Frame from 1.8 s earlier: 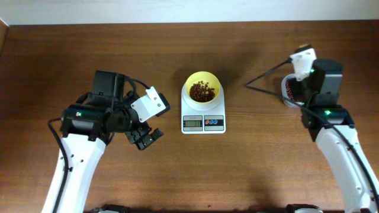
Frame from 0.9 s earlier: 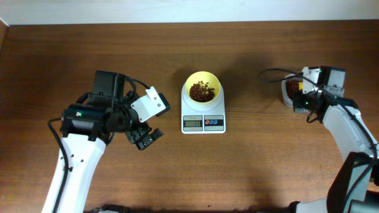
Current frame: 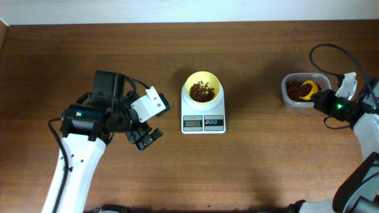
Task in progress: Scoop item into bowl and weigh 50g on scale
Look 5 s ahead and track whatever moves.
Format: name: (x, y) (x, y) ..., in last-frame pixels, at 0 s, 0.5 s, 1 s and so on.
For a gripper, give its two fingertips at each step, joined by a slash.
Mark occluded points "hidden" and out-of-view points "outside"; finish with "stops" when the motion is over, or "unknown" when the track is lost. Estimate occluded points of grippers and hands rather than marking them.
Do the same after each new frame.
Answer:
yellow measuring scoop: (311, 91) (294, 87) (278, 84) (256, 81) (232, 79) (218, 76) (219, 75) (219, 74) (216, 76) (214, 77) (213, 75)
robot's right gripper: (312, 96)/(312, 96) (320, 95)/(320, 95) (294, 89)/(294, 89) (250, 81)/(250, 81) (229, 82)/(230, 82) (226, 80)/(226, 80) (226, 80)/(226, 80) (226, 80)/(226, 80) (224, 82)/(224, 82) (220, 81)/(220, 81) (221, 80)/(221, 80)

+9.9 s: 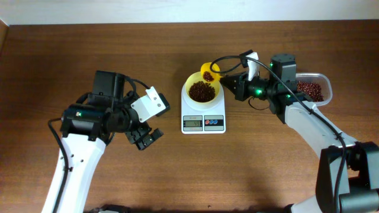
yellow measuring scoop: (215, 75) (215, 74) (215, 73) (216, 72) (213, 74) (213, 75) (212, 77) (211, 79) (222, 71) (243, 68) (257, 93)
robot's right gripper: (221, 79)/(221, 79) (220, 78)/(220, 78) (220, 81)/(220, 81) (221, 78)/(221, 78) (219, 79)/(219, 79) (219, 80)/(219, 79) (218, 81)/(218, 81) (216, 85)/(216, 85) (214, 78)/(214, 78) (274, 68)/(274, 69) (320, 89)/(320, 89)

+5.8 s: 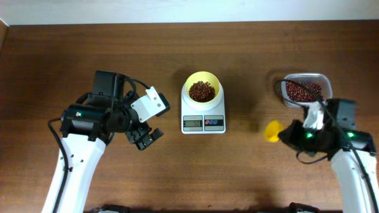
yellow measuring scoop: (279, 133) (256, 149) (267, 146) (278, 143) (282, 141) stops
robot's right gripper: (279, 135)/(279, 135) (261, 155)/(262, 155) (255, 162)/(276, 175) (257, 122)/(275, 117) (249, 155)/(271, 130) (260, 145)/(289, 130) (263, 131)/(294, 121) (262, 132)/(293, 123) stops

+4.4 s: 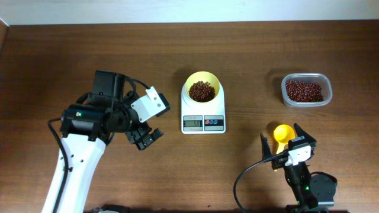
robot's left gripper: (146, 107)/(161, 134) (146, 107)/(161, 134) (146, 107)/(161, 134) (136, 107)/(153, 133) (140, 109)/(166, 130) (104, 160)/(140, 172) (105, 164)/(140, 175) (98, 146)/(135, 152) (96, 131)/(129, 130) (107, 129)/(138, 131) (107, 129)/(138, 131)

